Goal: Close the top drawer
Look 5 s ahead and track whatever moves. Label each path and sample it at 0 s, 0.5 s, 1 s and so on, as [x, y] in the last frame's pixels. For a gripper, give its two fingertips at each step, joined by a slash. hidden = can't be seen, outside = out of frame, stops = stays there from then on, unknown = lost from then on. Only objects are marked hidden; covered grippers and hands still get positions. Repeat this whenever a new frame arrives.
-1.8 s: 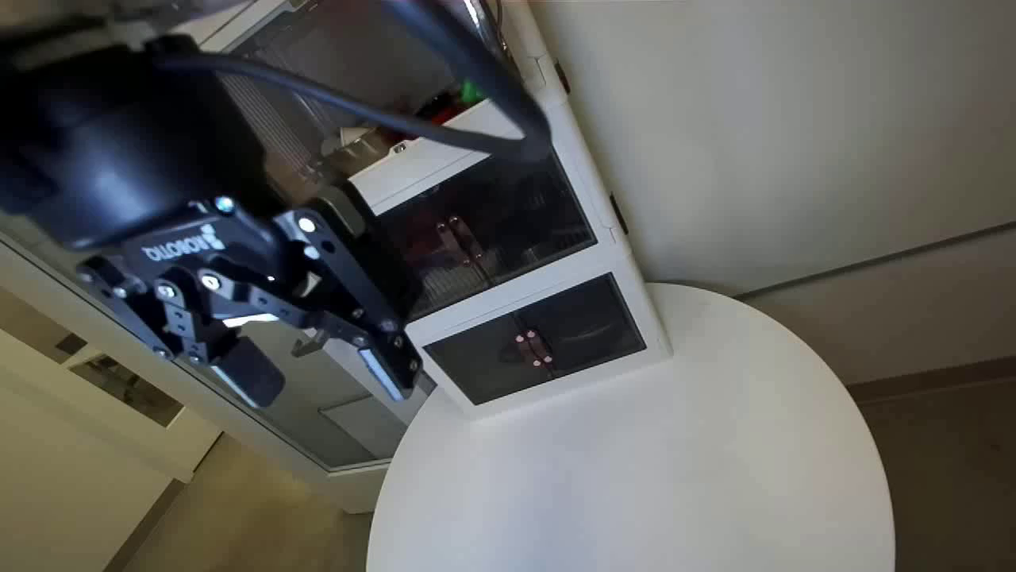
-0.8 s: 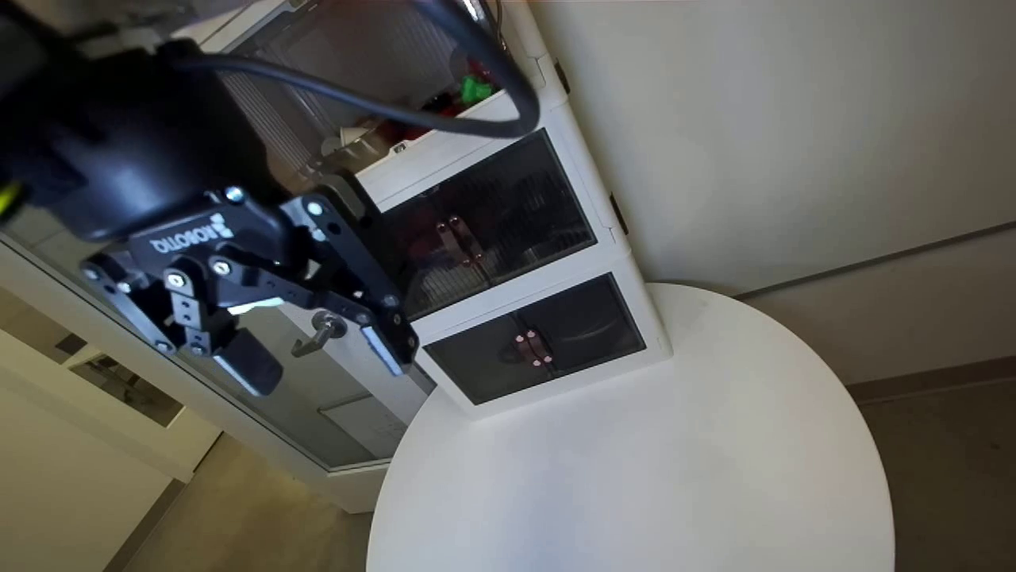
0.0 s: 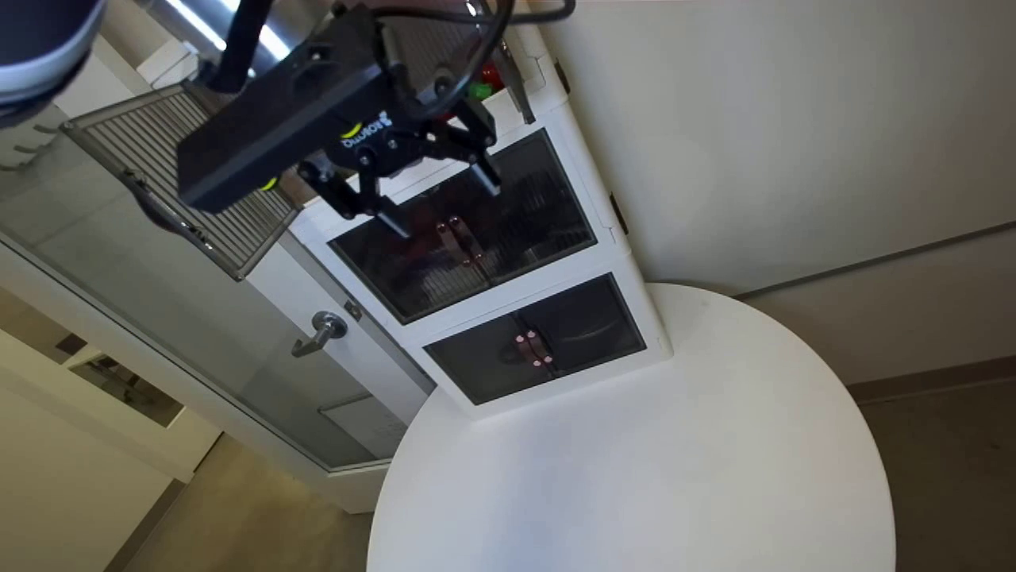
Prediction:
ribbed translucent cabinet door: [491, 35] [491, 35] [491, 35] [491, 35] [491, 35] [469, 43] [450, 49] [431, 53] [423, 54] stops
gripper: [493, 190]/[413, 230] [553, 6]/[472, 90] outside outside outside outside [449, 4]/[448, 5] [403, 72]/[402, 72] [365, 115]/[364, 115] [340, 108]/[340, 109] [338, 131]/[337, 132]

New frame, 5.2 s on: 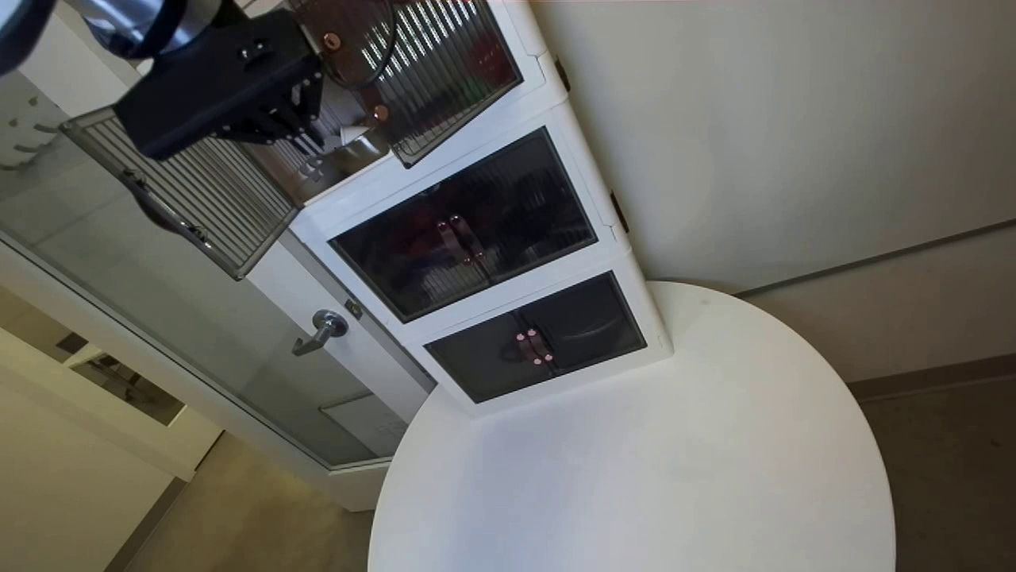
gripper: [321, 148]/[320, 149] [343, 155]/[342, 155] [370, 51]/[369, 52] [354, 33]/[354, 34] [326, 70]/[325, 70] [325, 111]/[324, 111] [355, 144]/[354, 145] [350, 87]/[349, 88] [340, 87]/[340, 88] [344, 110]/[343, 111] [361, 137]/[360, 137]

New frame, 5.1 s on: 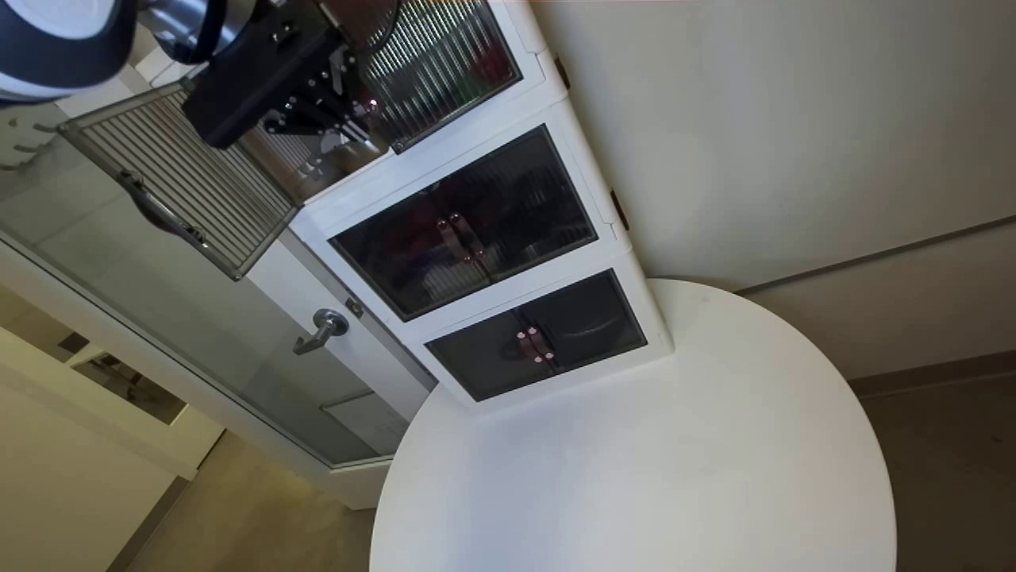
gripper: [366, 137]/[365, 138] [376, 91]/[376, 92] [366, 85]/[365, 86] [370, 83]/[369, 84] [422, 15]/[422, 16] [396, 17]/[395, 19] [240, 93]/[239, 94] [28, 161]/[26, 162] outside outside outside

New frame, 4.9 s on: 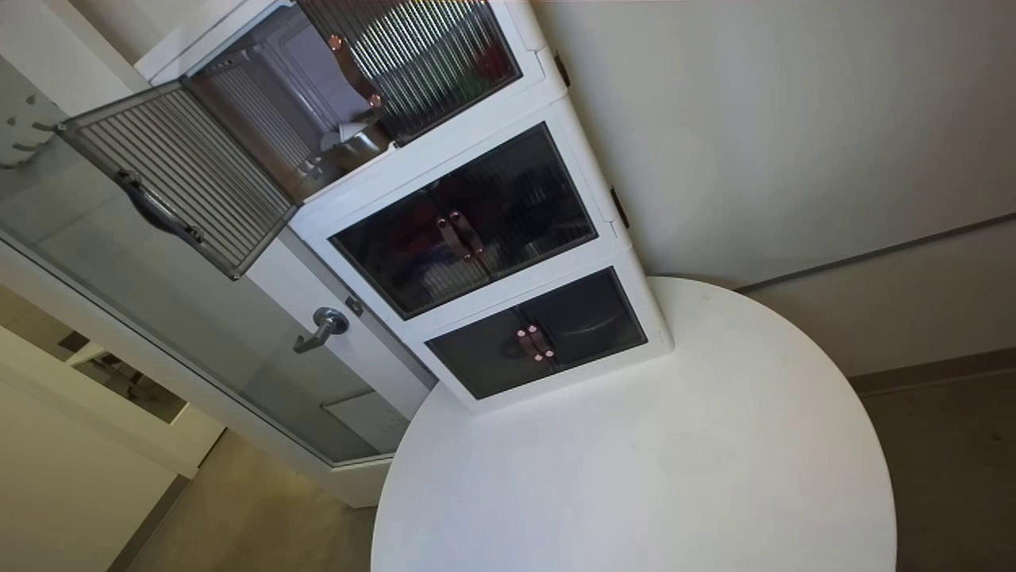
ribbed translucent cabinet door: [189, 175] [199, 167] [209, 160] [230, 145] [246, 133] [250, 132] [273, 122] [287, 112] stops
gripper: outside [51, 154]/outside [108, 116]/[60, 168] [160, 90]/[148, 151] [205, 108]/[204, 164] [212, 119]/[201, 153] [250, 111]/[224, 130] [298, 127]/[265, 142] [310, 120]/[275, 135] [326, 198]/[291, 217] [342, 128]/[312, 182]

